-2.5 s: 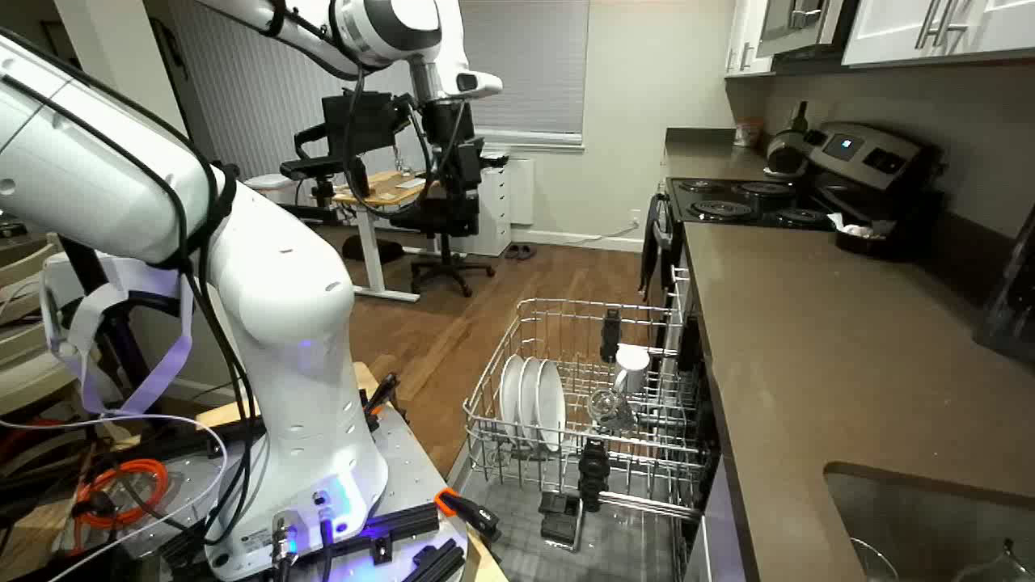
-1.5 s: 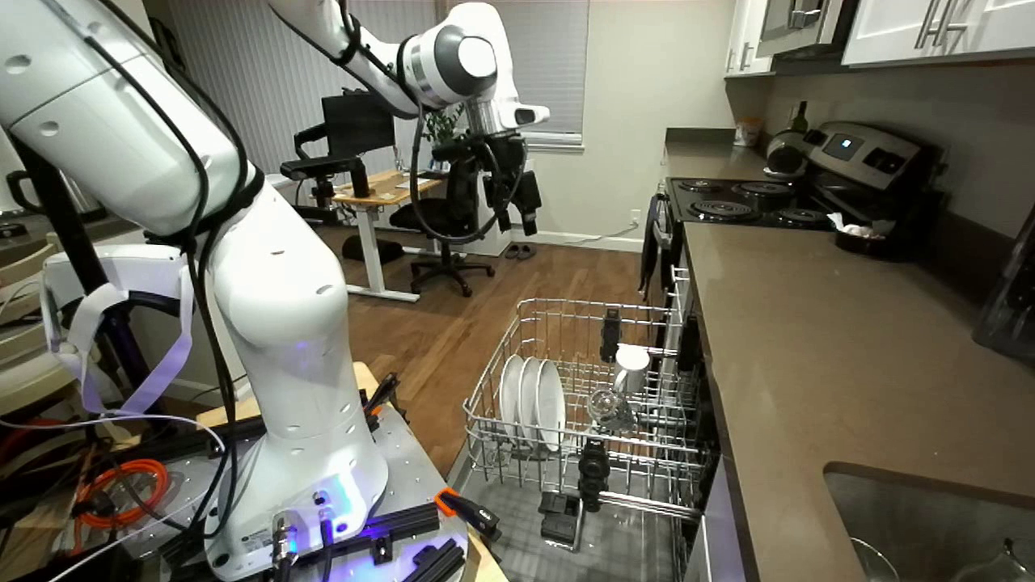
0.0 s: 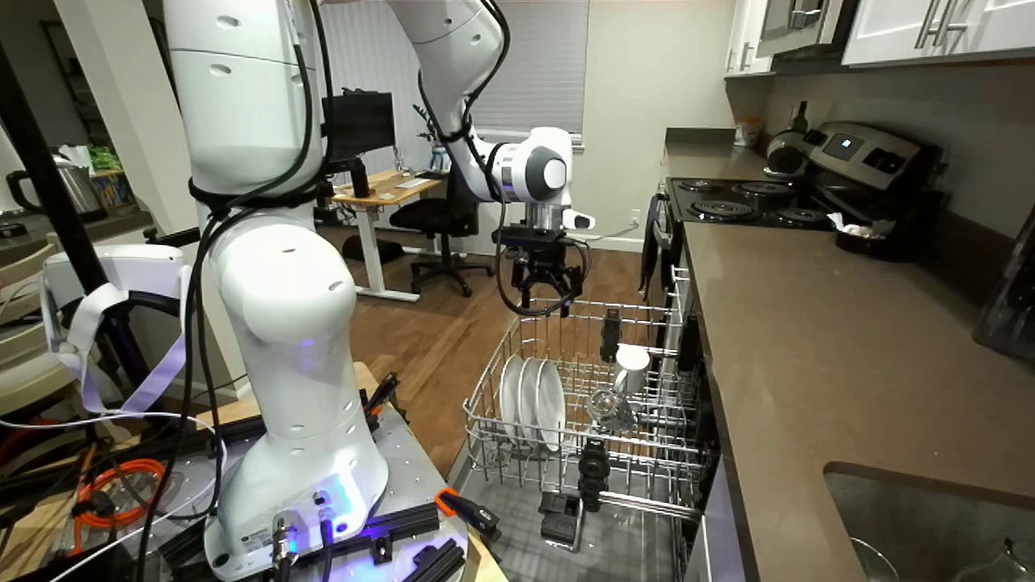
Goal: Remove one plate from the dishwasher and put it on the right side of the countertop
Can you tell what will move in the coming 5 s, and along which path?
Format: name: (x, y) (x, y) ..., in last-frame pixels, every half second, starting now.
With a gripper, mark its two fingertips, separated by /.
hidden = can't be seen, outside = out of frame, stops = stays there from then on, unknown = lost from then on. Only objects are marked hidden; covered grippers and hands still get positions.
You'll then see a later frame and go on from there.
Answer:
gripper: (563, 317)/(527, 310) (562, 317)/(526, 310) (561, 332)/(526, 325) (571, 358)/(534, 351) (576, 373)/(539, 366) (571, 383)/(539, 373) (558, 385)/(542, 379) (558, 383)/(544, 377) (555, 379)/(549, 377) (563, 380)/(542, 372) (547, 373)/(544, 371)

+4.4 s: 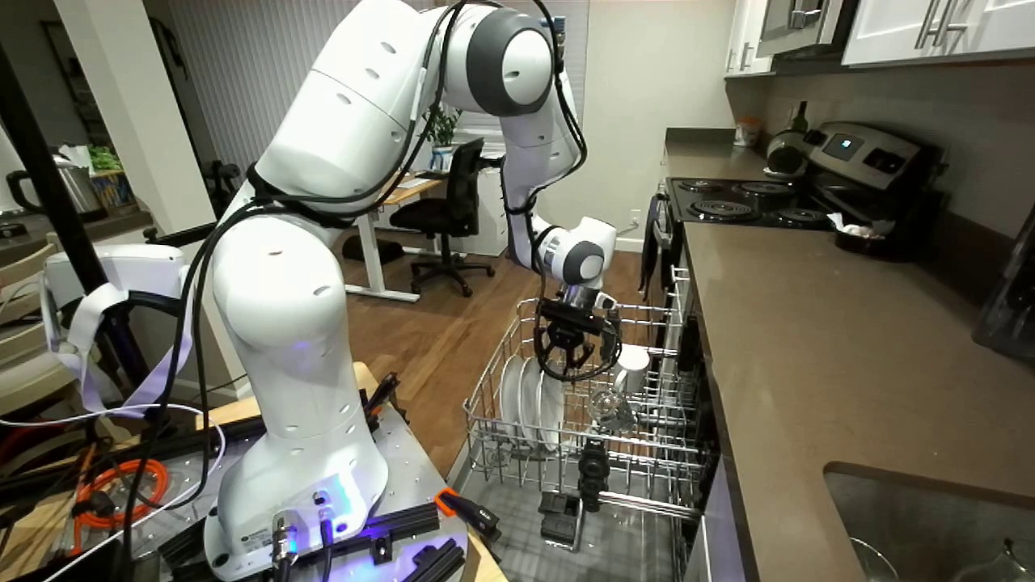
gripper: (562, 380)/(543, 373) (550, 375)/(543, 372) (550, 369)/(547, 367) (552, 356)/(550, 354) (539, 331)/(536, 329) (524, 315)/(520, 313) (543, 325)/(521, 314) (552, 331)/(517, 314) (564, 351)/(528, 335) (563, 366)/(537, 355) (559, 370)/(541, 362)

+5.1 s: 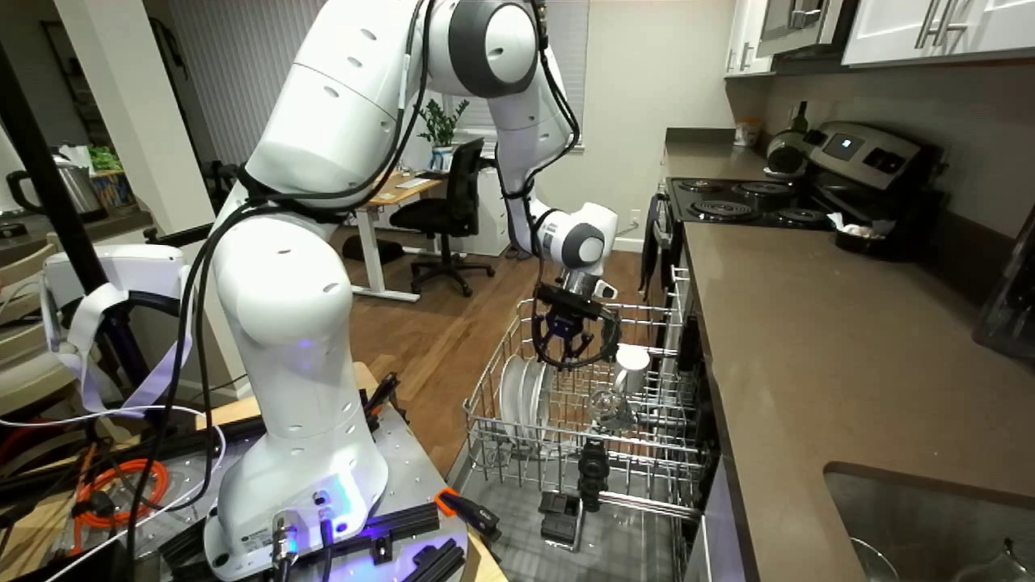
gripper: (559, 371)/(541, 363) (557, 374)/(542, 367) (542, 371)/(539, 369) (542, 370)/(539, 369) (543, 365)/(540, 363) (546, 358)/(543, 357) (546, 352)/(543, 350) (545, 348)/(542, 346) (543, 340)/(540, 339) (554, 325)/(550, 324) (557, 323)/(548, 321)

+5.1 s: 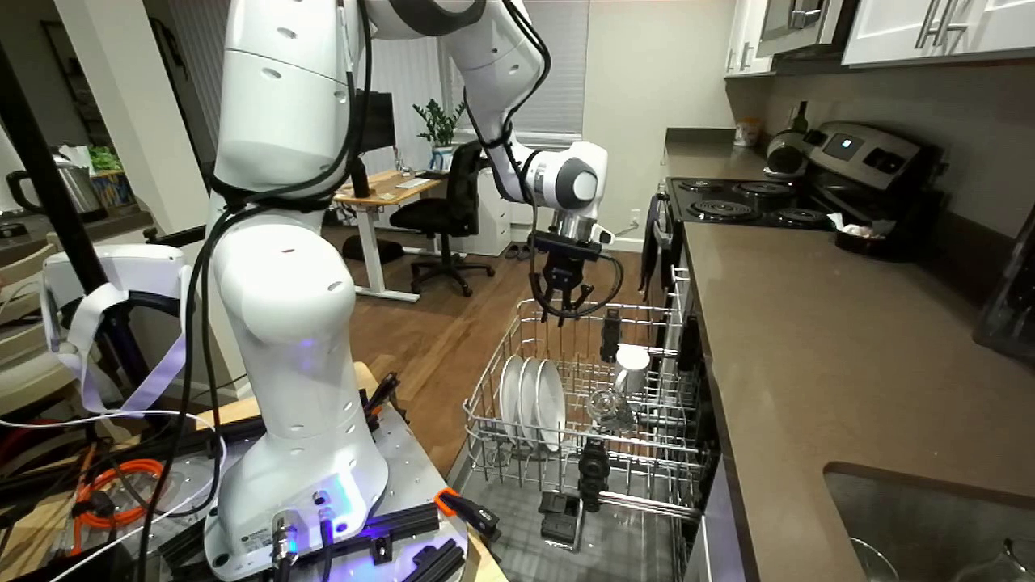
gripper: (559, 327)/(545, 323) (568, 342)/(536, 333) (572, 356)/(536, 345) (567, 365)/(540, 356) (565, 369)/(538, 359) (557, 376)/(539, 369) (553, 379)/(538, 373) (546, 379)/(539, 376) (546, 379)/(541, 377) (550, 373)/(546, 371) (553, 356)/(548, 354)

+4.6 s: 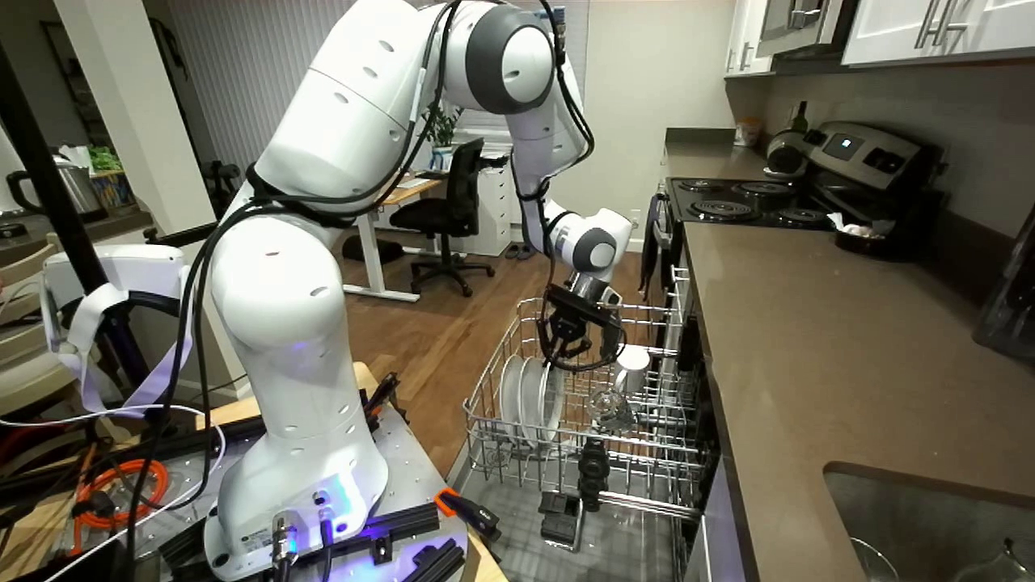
white plate: (551, 399) (553, 384) (550, 368) (552, 358) (557, 351) (561, 343) (571, 326) (582, 306) (595, 287) (610, 276) (629, 273)
gripper: (550, 370)/(546, 367) (553, 353)/(549, 351) (547, 338)/(543, 336) (544, 327)/(540, 326) (547, 321)/(543, 320) (548, 314)/(544, 313) (552, 301)/(548, 301) (563, 282)/(559, 283) (573, 263)/(569, 265) (583, 253)/(579, 255) (600, 243)/(596, 246)

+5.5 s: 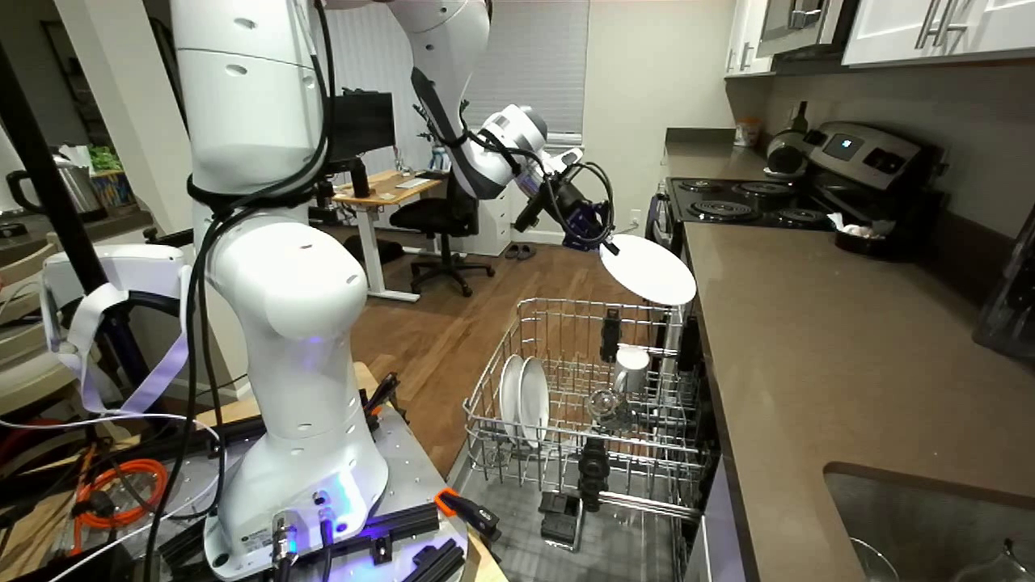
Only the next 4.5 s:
white plate: (647, 270) (668, 282) (687, 288) (708, 293) (730, 296) (744, 301) (752, 301) (761, 302) stops
gripper: (618, 253)/(614, 256) (638, 266)/(635, 269) (656, 273)/(653, 276) (678, 276)/(675, 279) (698, 280)/(695, 283) (711, 285)/(708, 287) (717, 284)/(713, 287) (726, 285)/(722, 288) (732, 292)/(727, 295) (732, 295)/(720, 302)

